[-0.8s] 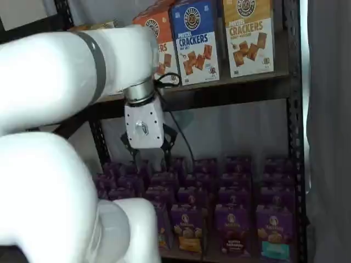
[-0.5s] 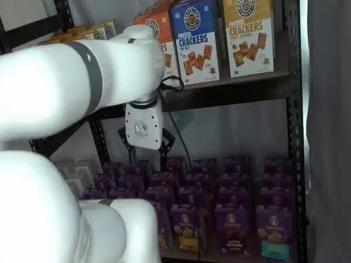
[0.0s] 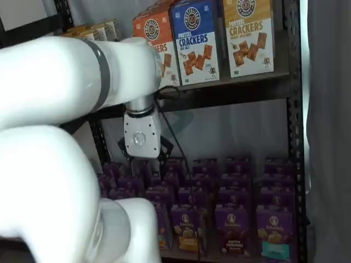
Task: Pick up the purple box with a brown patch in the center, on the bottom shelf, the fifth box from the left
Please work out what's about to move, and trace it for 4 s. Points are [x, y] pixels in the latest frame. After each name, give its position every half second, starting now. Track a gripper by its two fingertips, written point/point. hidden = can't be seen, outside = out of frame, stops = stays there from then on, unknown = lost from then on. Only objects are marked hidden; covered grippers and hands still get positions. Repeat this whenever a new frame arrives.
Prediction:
gripper: [136, 172]/[162, 175] [141, 185]/[166, 186] [148, 193]/[173, 193] [153, 203]/[177, 204] [159, 209]/[182, 212] [171, 211]/[194, 213] [186, 207]/[207, 209] [198, 204]/[219, 206] [206, 199]/[226, 199]

